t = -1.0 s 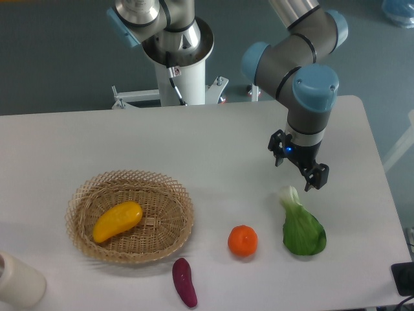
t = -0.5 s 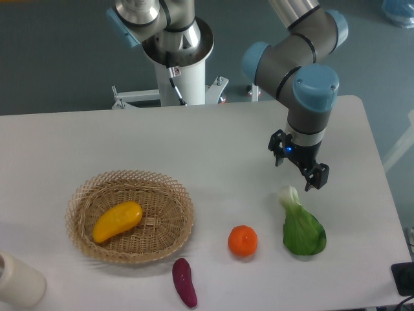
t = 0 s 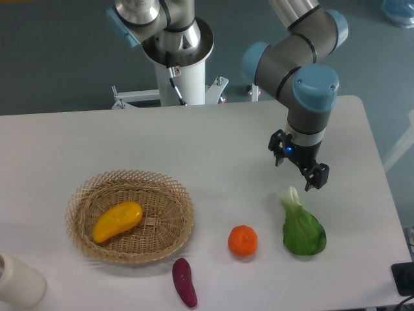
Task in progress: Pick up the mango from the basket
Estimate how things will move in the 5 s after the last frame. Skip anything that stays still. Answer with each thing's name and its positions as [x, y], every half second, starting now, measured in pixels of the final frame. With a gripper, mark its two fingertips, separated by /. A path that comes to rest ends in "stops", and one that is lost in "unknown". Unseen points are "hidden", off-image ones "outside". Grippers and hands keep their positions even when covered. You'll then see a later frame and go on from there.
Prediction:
gripper: [307, 188]/[280, 165] [307, 188]/[279, 165] [307, 188]/[280, 165] [290, 197]/[261, 174] [222, 215]/[189, 196] [161, 222]/[131, 201] [125, 225]/[99, 202] [125, 226]/[101, 203] [129, 232]/[106, 209] [126, 234]/[103, 212] [119, 226]/[113, 220]

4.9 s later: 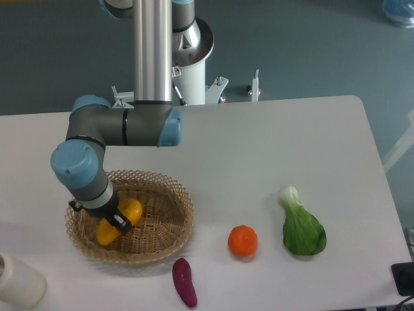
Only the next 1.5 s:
yellow mango: [119, 221] [132, 216] [175, 210] [217, 207]
gripper: [119, 226]/[113, 220] [128, 223]/[119, 215] [180, 216]/[170, 209] [229, 212]/[218, 204]

